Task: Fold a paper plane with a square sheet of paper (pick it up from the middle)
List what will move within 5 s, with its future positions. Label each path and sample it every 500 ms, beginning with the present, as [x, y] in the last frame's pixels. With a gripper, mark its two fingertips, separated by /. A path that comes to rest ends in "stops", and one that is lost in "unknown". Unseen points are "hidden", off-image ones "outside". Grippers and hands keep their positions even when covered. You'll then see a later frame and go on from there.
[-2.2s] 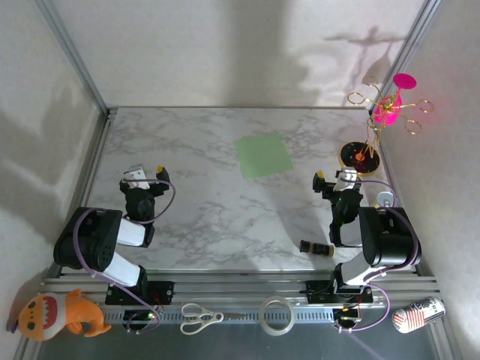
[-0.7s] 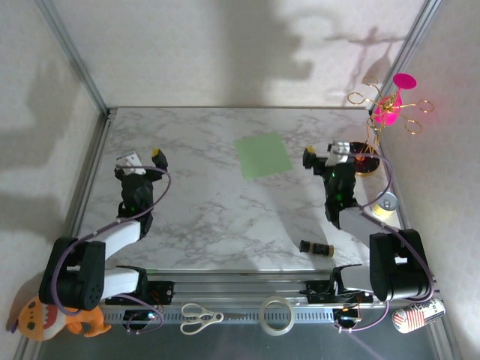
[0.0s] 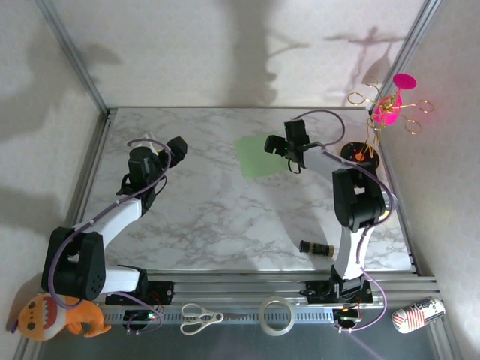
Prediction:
green square paper sheet: [263, 155] [263, 155] [255, 167] [234, 183] [221, 193] stops
robot's left gripper: [162, 150]/[181, 140] [168, 153]/[186, 141] [169, 157]/[187, 145] [168, 159]/[186, 146] [178, 173]/[198, 160] [198, 191]/[213, 177] [198, 187]/[215, 176] [202, 185]/[226, 182] [208, 189]/[229, 192] stops
robot's right gripper: [271, 145]/[292, 151] [259, 148]/[279, 154] [251, 162]/[271, 168] [217, 185]/[236, 195] [229, 162]/[246, 169] [225, 172]/[237, 175] [229, 176]/[242, 182] [257, 154]/[278, 165] [264, 162]/[285, 173] stops

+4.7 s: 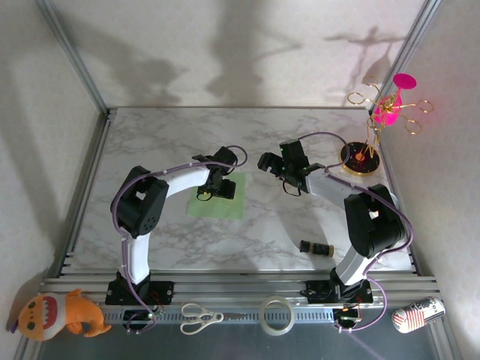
green square paper sheet: [217, 194] [217, 193] [232, 181] [242, 177] [234, 183] [233, 184] [233, 185] [231, 186] [228, 186] stops
robot's left gripper: [209, 191]/[228, 194] [211, 190]/[227, 193] [226, 175]/[234, 175] [237, 176]/[242, 174] [224, 182]/[229, 180] [222, 185]/[228, 183] [213, 185]/[226, 181] [212, 187]/[229, 184] [212, 187]/[222, 187] stops
robot's right gripper: [264, 163]/[285, 173] [263, 164]/[284, 175] [269, 160]/[287, 171] [263, 160]/[273, 166] [248, 178]/[251, 180] [240, 184]/[241, 185] [240, 186]/[240, 187] [238, 186]/[240, 188] [247, 178]/[251, 181] [257, 176]/[262, 180] [257, 176]/[262, 180]

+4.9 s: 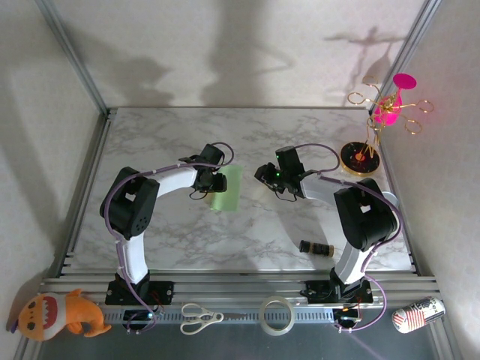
robot's left gripper: [212, 188]/[222, 187] [212, 188]/[222, 187] [212, 188]/[222, 188] [211, 188]/[222, 188] [211, 188]/[222, 188] [211, 188]/[222, 188] [218, 173]/[226, 171] [229, 186]/[230, 185] [222, 188]/[222, 188] [204, 186]/[206, 186] [218, 186]/[219, 186]
robot's right gripper: [257, 176]/[262, 180] [254, 178]/[258, 182] [244, 177]/[247, 179] [239, 180]/[242, 182] [233, 185]/[235, 186] [235, 188]/[235, 188] stops

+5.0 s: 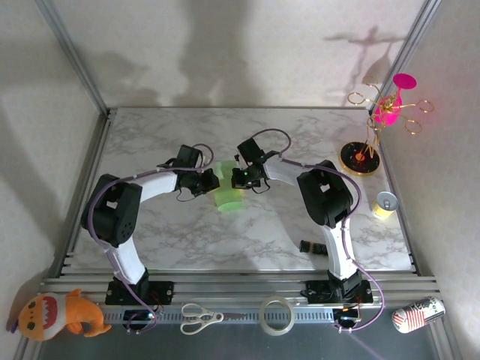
robot's left gripper: [218, 187]/[219, 186] [218, 197]/[219, 196] [212, 197]/[214, 197] [220, 193]/[222, 192] [213, 190]/[215, 189] [223, 198]/[224, 197] [214, 211]/[215, 210] [216, 197]/[217, 197] [222, 186]/[223, 186] [210, 185]/[211, 184] [222, 179]/[224, 178]

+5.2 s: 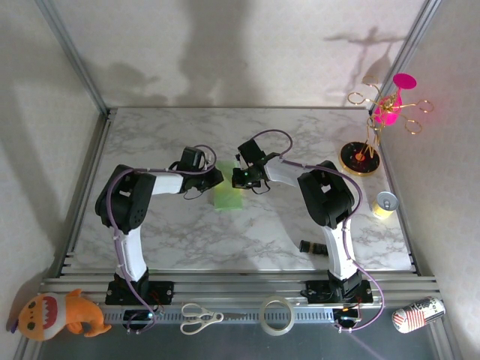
robot's left gripper: [221, 180]/[222, 179] [205, 176]/[206, 175] [224, 174]/[225, 174] [207, 167]/[208, 166] [226, 164]/[227, 163] [221, 160]/[222, 160] [201, 155]/[203, 154] [224, 166]/[225, 166] [223, 170]/[224, 170] stops
robot's right gripper: [238, 189]/[238, 189] [238, 188]/[239, 188] [238, 188]/[239, 188] [240, 186]/[240, 186] [241, 185]/[241, 185] [240, 184]/[241, 183] [241, 182]/[241, 182] [238, 181]/[240, 181] [225, 186]/[225, 186] [221, 195]/[221, 195] [224, 207]/[225, 207]

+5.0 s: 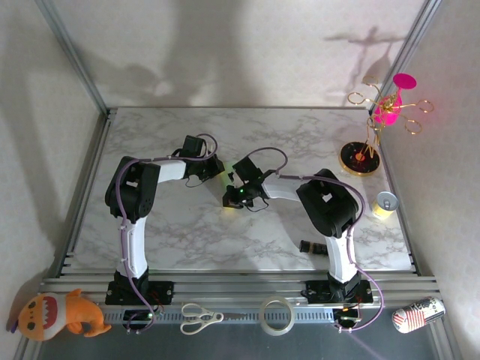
robot's left gripper: [223, 170]/[224, 170] [218, 165]/[223, 162] [196, 160]/[205, 152] [215, 173]/[224, 166] [231, 172]/[237, 167] [230, 175]/[235, 171] stops
robot's right gripper: [224, 206]/[225, 207] [231, 189]/[234, 189] [229, 177]/[234, 177] [235, 180]/[243, 182] [253, 181]/[264, 188] [247, 196]/[256, 203] [246, 201]/[255, 207] [243, 200]/[249, 204] [248, 203]/[249, 204] [251, 205]/[251, 205] [248, 198]/[249, 199]

